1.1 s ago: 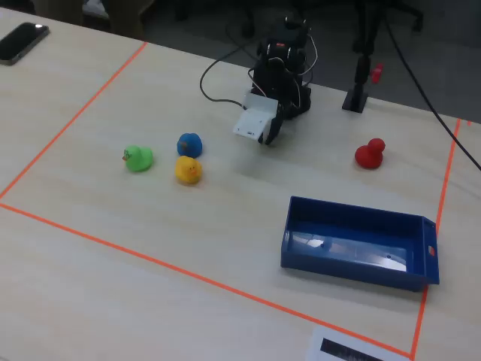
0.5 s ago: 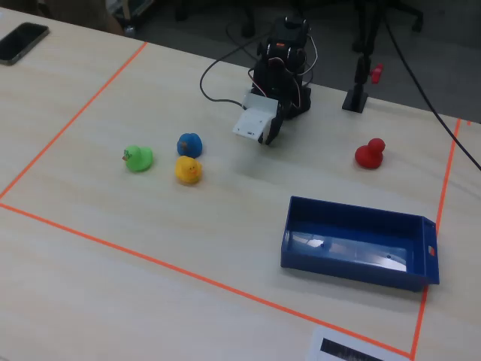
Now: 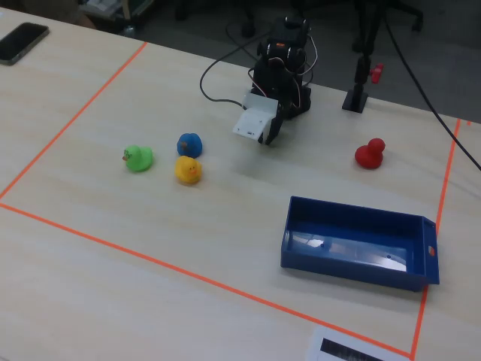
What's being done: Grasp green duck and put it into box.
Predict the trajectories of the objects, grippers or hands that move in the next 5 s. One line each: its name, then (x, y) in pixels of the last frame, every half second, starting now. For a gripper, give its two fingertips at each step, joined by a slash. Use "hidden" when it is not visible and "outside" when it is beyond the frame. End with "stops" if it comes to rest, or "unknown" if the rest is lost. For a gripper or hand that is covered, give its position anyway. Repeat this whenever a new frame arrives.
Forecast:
green rubber duck: (138, 159) (138, 159) (138, 159) (138, 159) (138, 159) (138, 159) (138, 159) (139, 156) (200, 151) (301, 165) (322, 207)
gripper: (263, 144)/(264, 144) (262, 144)/(265, 145) (261, 143)/(261, 143) (165, 97)/(179, 111) (91, 77)/(97, 95) (114, 123)/(122, 142) (127, 146)/(136, 165) (129, 156)/(135, 168) (169, 145)/(170, 148) (350, 166)/(356, 167) (348, 220)/(358, 222)

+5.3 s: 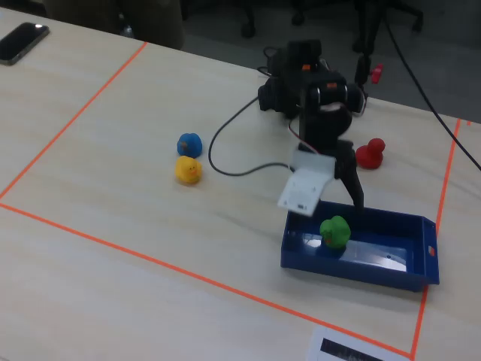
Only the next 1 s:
gripper: (319, 206)/(354, 215) (258, 99)/(258, 99) (251, 147)/(251, 147)

